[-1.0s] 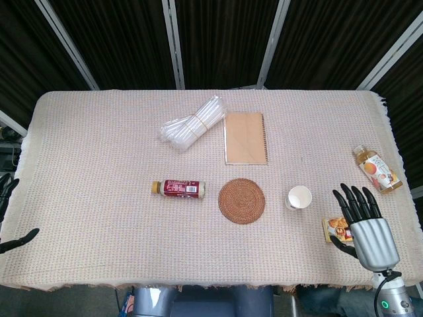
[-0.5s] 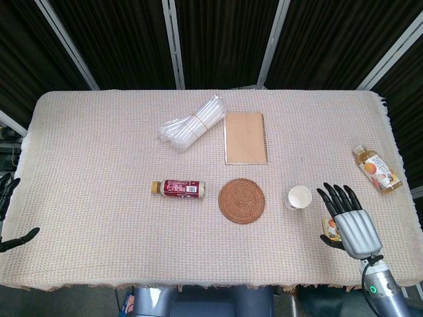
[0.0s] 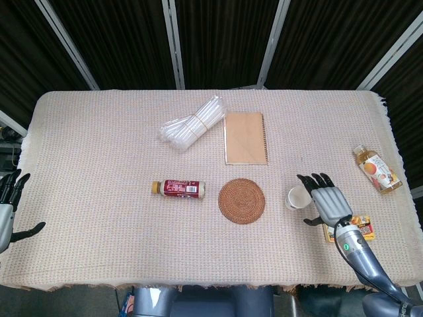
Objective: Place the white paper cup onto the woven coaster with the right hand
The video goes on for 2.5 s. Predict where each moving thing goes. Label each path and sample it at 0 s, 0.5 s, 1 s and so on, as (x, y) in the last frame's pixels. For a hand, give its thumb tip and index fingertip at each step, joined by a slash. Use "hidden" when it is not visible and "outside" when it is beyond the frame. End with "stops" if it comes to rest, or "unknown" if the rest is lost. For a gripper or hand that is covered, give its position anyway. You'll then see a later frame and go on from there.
white paper cup: (299, 197) (295, 199) (281, 200) (237, 193) (240, 194) (242, 192)
right robot hand: (305, 221)/(298, 176) (294, 208)/(288, 180) (280, 206)/(273, 182) (239, 200)/(227, 177) (244, 208)/(229, 178) (250, 217)/(229, 176)

